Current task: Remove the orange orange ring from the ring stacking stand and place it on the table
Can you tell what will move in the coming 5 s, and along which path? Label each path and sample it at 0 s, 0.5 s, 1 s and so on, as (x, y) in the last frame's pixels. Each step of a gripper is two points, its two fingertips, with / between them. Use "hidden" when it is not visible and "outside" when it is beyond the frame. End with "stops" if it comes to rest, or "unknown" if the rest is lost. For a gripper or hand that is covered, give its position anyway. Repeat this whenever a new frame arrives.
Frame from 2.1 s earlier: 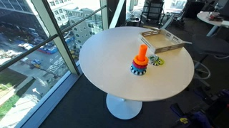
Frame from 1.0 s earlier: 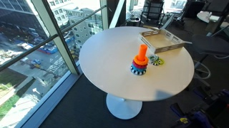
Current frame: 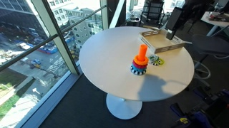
gripper: (185, 32)/(170, 39) (175, 41)/(162, 47) (173, 44)/(162, 50) (171, 47)/(160, 53) (161, 53)/(150, 59) (153, 56)/(142, 61) (152, 58)/(141, 62) (151, 59)/(140, 64) (149, 59)/(138, 63) (148, 59)/(137, 63) (145, 59)/(137, 62)

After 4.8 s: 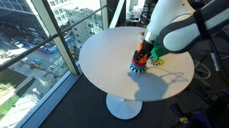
orange ring: (140, 59) (139, 57) (139, 55) (140, 51) (141, 47) (141, 43) (141, 42) (142, 42) (142, 41) stops
ring stacking stand with orange post: (139, 60) (138, 60) (138, 60) (138, 60) (137, 60) (137, 57) (138, 56) (138, 56) (138, 56) (137, 55) (134, 59)
gripper: (146, 59)/(137, 63) (145, 58)/(136, 61) (145, 56)/(136, 59) (146, 53)/(137, 55) (147, 49)/(137, 51) (147, 45)/(137, 46) (147, 44)/(138, 45) (147, 44)/(138, 45) (147, 43)/(137, 44) stops

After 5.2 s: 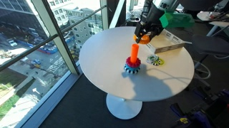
orange ring: (142, 39) (145, 39) (152, 41) (155, 52) (155, 56) (150, 59) stops
clear plastic ring: (153, 59) (153, 59) (153, 59) (153, 59) (152, 59) (148, 58) stops
gripper: (148, 42)/(137, 43) (149, 41)/(140, 42) (157, 44)/(148, 44) (160, 56)/(152, 56) (160, 58)/(151, 58) (162, 58)/(150, 58) (165, 58)/(153, 60) (171, 53)/(157, 55) (171, 45)/(157, 49) (171, 36)/(156, 39) (180, 26)/(164, 30)

